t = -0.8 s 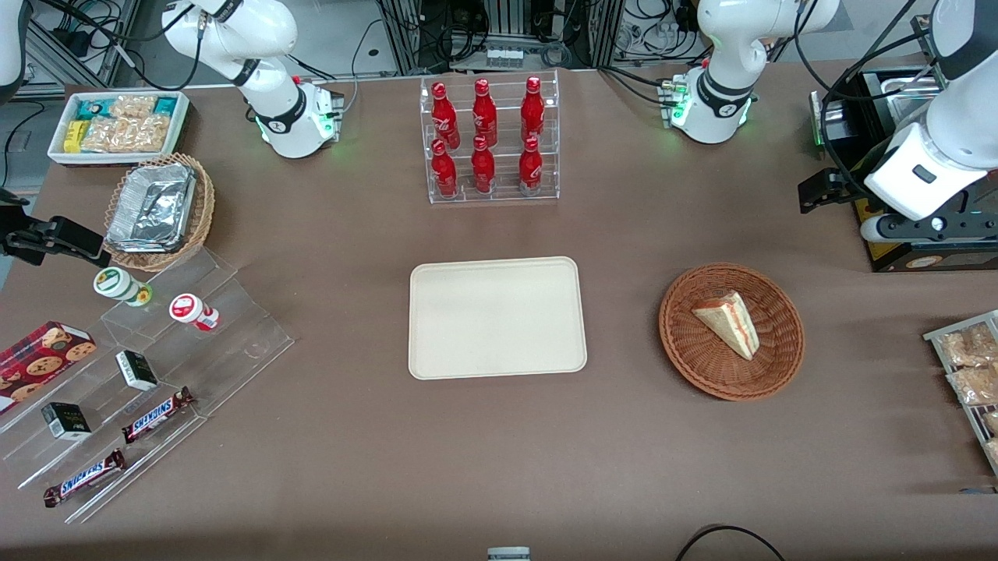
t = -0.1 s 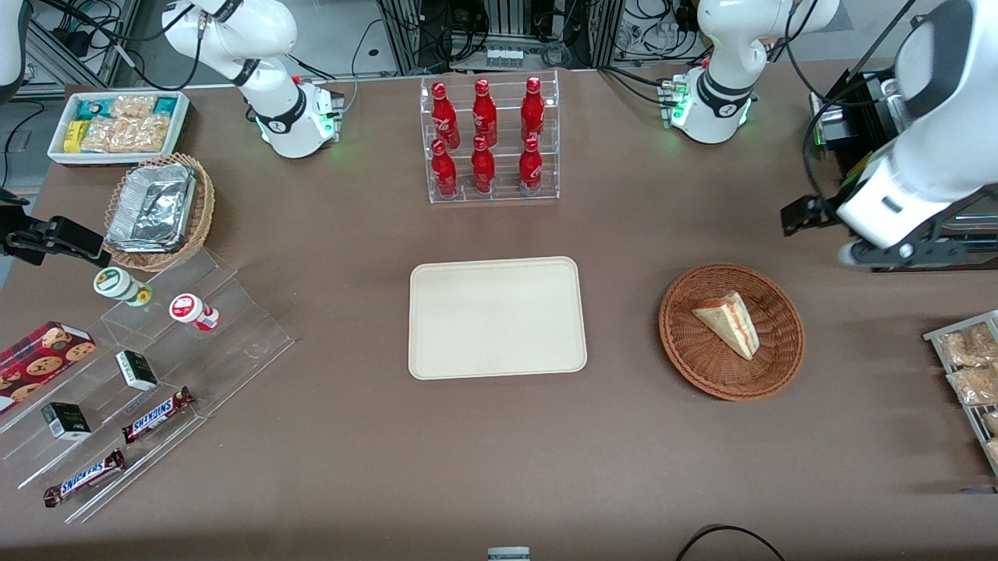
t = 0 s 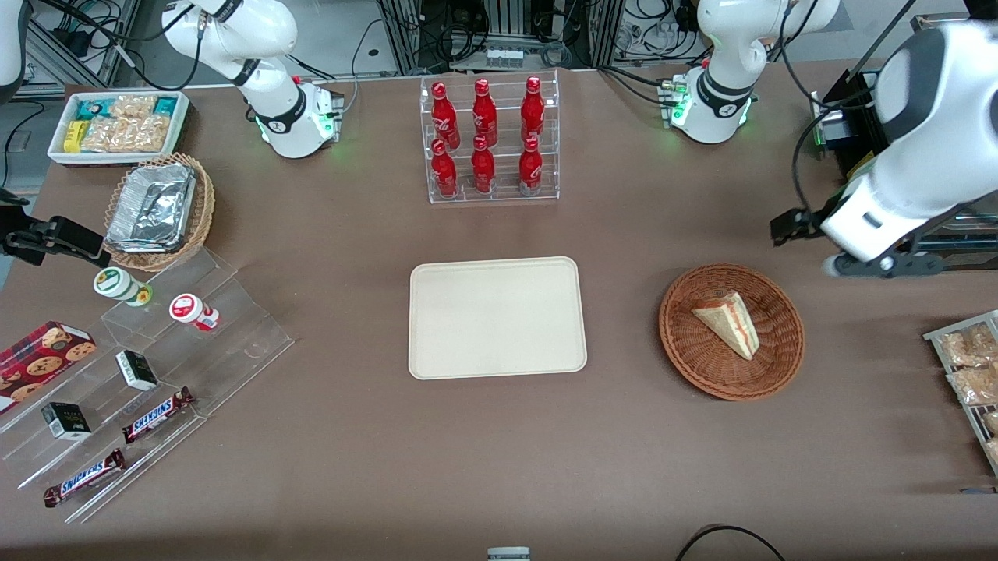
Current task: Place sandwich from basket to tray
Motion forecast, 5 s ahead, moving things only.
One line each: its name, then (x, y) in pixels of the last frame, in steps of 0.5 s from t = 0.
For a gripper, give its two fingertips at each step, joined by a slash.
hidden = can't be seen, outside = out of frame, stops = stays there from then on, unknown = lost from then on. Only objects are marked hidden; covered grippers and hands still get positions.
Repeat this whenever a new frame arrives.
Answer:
triangular sandwich: (728, 323) (728, 323) (728, 323) (728, 323) (728, 323) (728, 323) (712, 323) (687, 323) (663, 323) (571, 321) (508, 317)
gripper: (780, 239)/(837, 238) (747, 270)/(797, 269) (741, 295)/(784, 277) (734, 307)/(765, 277) (726, 317)/(755, 288) (719, 324)/(745, 296) (721, 315)/(734, 300) (737, 306)/(742, 301) (668, 305)/(674, 301) (566, 300)/(573, 298) (505, 297)/(512, 296)

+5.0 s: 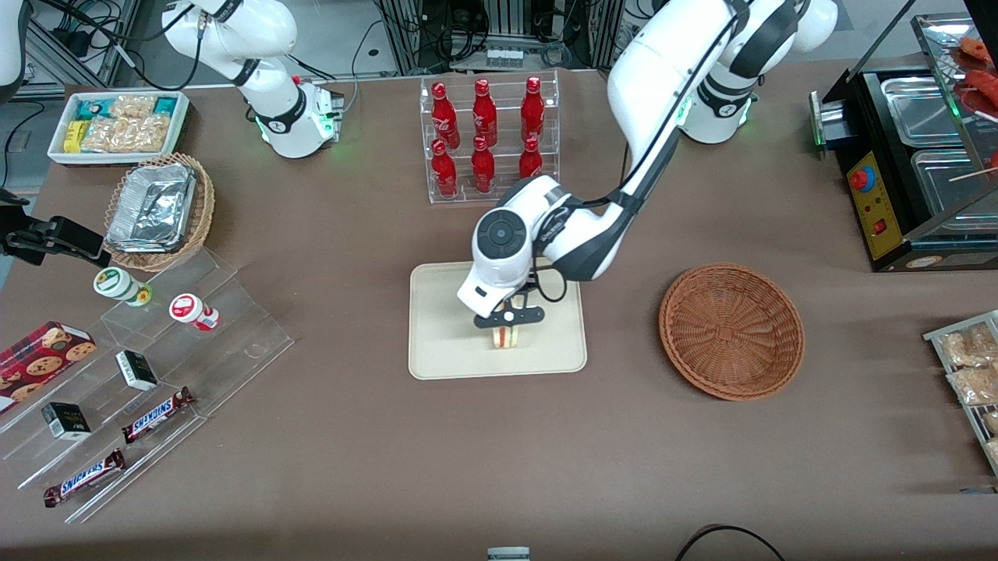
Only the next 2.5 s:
gripper: (503, 297)/(510, 296) (492, 301)/(500, 299) (474, 306)/(510, 298) (481, 299)/(525, 290) (562, 314)/(612, 307) (674, 302)/(727, 303)

